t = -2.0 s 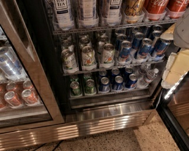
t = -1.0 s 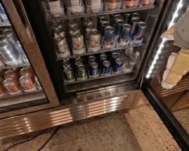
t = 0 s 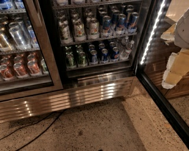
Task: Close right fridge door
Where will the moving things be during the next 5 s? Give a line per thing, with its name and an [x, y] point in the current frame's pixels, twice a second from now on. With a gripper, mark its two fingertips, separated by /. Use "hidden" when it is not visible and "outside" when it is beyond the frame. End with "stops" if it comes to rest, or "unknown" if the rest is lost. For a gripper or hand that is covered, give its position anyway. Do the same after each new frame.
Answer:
steel-framed glass fridge door: [167, 62] [162, 57] [152, 50] [121, 43] [92, 43] [76, 46] [75, 50] [75, 54] [76, 55] stops
robot gripper: [162, 37]/[166, 87] [161, 37]/[165, 87] [162, 37]/[165, 87] [162, 37]/[166, 87] [162, 37]/[166, 87] [162, 37]/[166, 87] [162, 37]/[166, 87] [162, 37]/[165, 87] [161, 40]/[164, 84] [159, 45]/[162, 78] [159, 53]/[160, 69]

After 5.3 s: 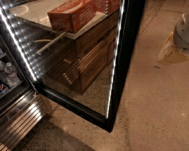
robot gripper: [158, 59]/[159, 62] [158, 59]/[159, 63] [154, 62]/[155, 65] [143, 65]/[145, 68] [137, 63]/[139, 66] [136, 63]/[138, 66] [135, 63]/[138, 66] [134, 62]/[137, 66] [132, 62]/[135, 65] [130, 63]/[133, 66] [123, 67]/[126, 69]

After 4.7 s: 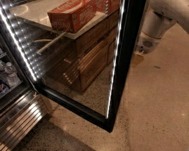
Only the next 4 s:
steel-framed glass fridge door: [76, 55] [86, 55] [116, 54] [101, 56] [86, 52] [91, 53] [90, 57] [100, 54] [110, 52]
robot gripper: [129, 64]/[132, 67] [123, 67]/[126, 69] stops

